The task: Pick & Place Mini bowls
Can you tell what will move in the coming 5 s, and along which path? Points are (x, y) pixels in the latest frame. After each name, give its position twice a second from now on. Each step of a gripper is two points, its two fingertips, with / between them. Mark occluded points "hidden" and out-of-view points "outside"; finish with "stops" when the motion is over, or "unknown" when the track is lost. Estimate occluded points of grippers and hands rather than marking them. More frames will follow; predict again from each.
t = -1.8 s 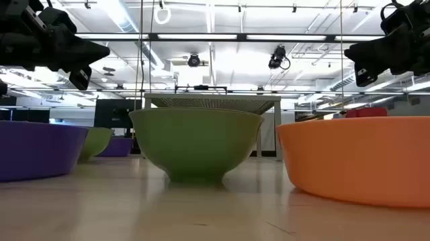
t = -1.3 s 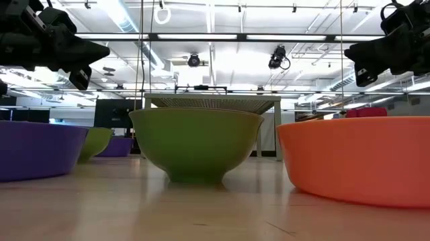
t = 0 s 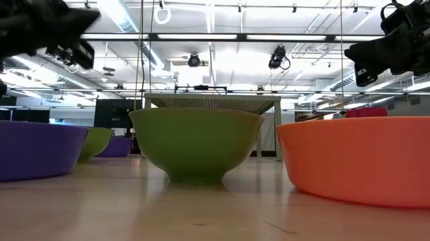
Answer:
green bowl: (196, 144) (196, 144) (196, 144) (196, 144) (196, 140) (196, 137) (193, 116) (180, 39) (184, 58) (182, 81) (179, 89)
robot's left gripper: (99, 14)/(97, 13) outside (138, 35)/(114, 19) (173, 102)/(136, 98) (167, 114)/(150, 115) (167, 134)/(140, 139) (156, 111)/(154, 111) (181, 28)/(181, 28) (192, 57)/(193, 57) (188, 83)/(189, 83) (185, 88)/(186, 88)

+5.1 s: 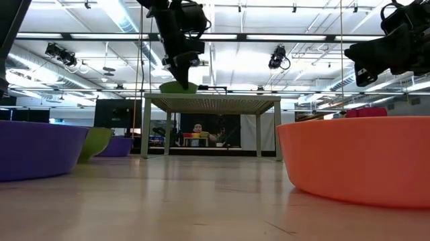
orange bowl: (376, 161) (376, 161) (376, 161) (376, 161) (376, 161) (376, 161) (376, 161) (376, 161) (376, 161) (376, 161) (365, 161)
robot's left gripper: (186, 89)/(187, 89) (186, 92)/(187, 92) (183, 76)/(186, 77) (173, 27)/(176, 20) (163, 46)/(160, 34) (151, 57)/(150, 47) (156, 65)/(158, 59) (155, 70)/(157, 64) (155, 73)/(156, 68) stops
robot's right gripper: (350, 50)/(345, 53) (350, 50)/(345, 53) (350, 50)/(345, 53) (350, 50)/(345, 53) (350, 50)/(345, 53) (351, 27)/(346, 31) (336, 8)/(332, 15) (288, 30)/(288, 32) (387, 74)/(368, 93) (396, 134)/(374, 138) (393, 146)/(383, 147)

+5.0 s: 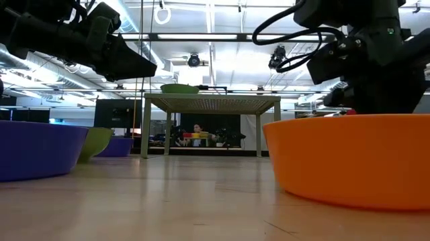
orange bowl: (365, 161) (321, 160) (306, 160) stops
purple bowl: hidden (399, 129) (286, 39) (240, 52) (239, 81) (241, 91) (242, 95) stops
robot's right gripper: (393, 146)/(383, 147) (392, 141)/(390, 142) (284, 56)/(284, 57) (255, 58)/(255, 58) (254, 87)/(254, 87) (256, 91)/(257, 91) (255, 97)/(257, 98) (245, 86)/(254, 92) (254, 74)/(262, 79) (307, 42)/(309, 45) (381, 124)/(379, 127)

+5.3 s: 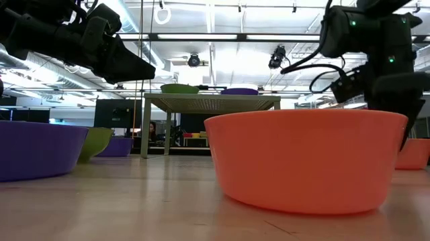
orange bowl: (400, 154) (392, 147) (289, 81) (207, 33) (208, 58) (210, 83) stops
robot's left gripper: (154, 76)/(154, 70) (154, 76)/(154, 70) (154, 75)/(155, 69) (154, 75)/(155, 69) (155, 74)/(155, 68) (155, 71)/(156, 65) (156, 70)/(156, 64) (155, 71)/(156, 63) (157, 41)/(153, 32) (64, 81)/(51, 71) (54, 121)/(40, 120)
robot's right gripper: (396, 151)/(393, 151) (380, 140)/(380, 140) (285, 18)/(285, 18) (204, 24)/(204, 24) (208, 70)/(208, 70) (209, 79)/(209, 79) (199, 76)/(200, 75) (202, 36)/(204, 40) (226, 85)/(226, 88) (245, 75)/(245, 77) (246, 77)/(246, 80)

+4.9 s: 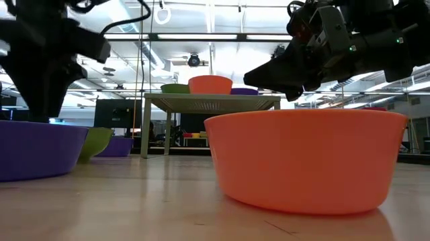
green bowl: (79, 144) (81, 144) (84, 143) (97, 127) (112, 128) (117, 134) (119, 139) (122, 145) (121, 144) (122, 139) (152, 102)
robot's left gripper: (53, 118)/(39, 116) (62, 131)/(54, 131) (66, 130)/(65, 130) (93, 96)/(93, 96) (107, 95)/(107, 95) (115, 118)/(114, 118) (114, 119)/(111, 119) (113, 129)/(109, 129) (109, 138)/(105, 139) (108, 134)/(107, 134) (159, 38)/(159, 38)
robot's right gripper: (246, 77)/(246, 80) (246, 77)/(246, 80) (246, 77)/(246, 80) (246, 77)/(246, 80) (246, 77)/(246, 80) (246, 77)/(246, 80) (246, 77)/(246, 80) (246, 76)/(246, 79) (246, 77)/(246, 80) (246, 78)/(246, 80) (248, 86)/(248, 89)

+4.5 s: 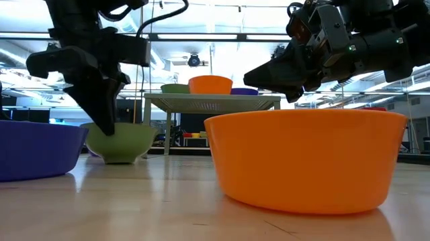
green bowl: (120, 142) (149, 104) (179, 67) (180, 82) (178, 83) stops
robot's left gripper: (108, 135)/(107, 136) (155, 39)/(154, 39) (182, 59)/(182, 59) (184, 79)/(184, 79) (182, 80)/(182, 80) (182, 80)/(182, 80) (182, 79)/(183, 80) (181, 76)/(182, 76) (183, 76)/(183, 76) (178, 61)/(179, 60) (151, 42)/(151, 39)
robot's right gripper: (246, 77)/(246, 80) (248, 85)/(247, 87) (252, 100)/(252, 102) (252, 101)/(251, 102) (252, 101)/(251, 102) (252, 101)/(251, 102) (252, 100)/(251, 102) (252, 100)/(251, 102) (251, 99)/(251, 101) (251, 99)/(251, 101) (250, 95)/(250, 97)

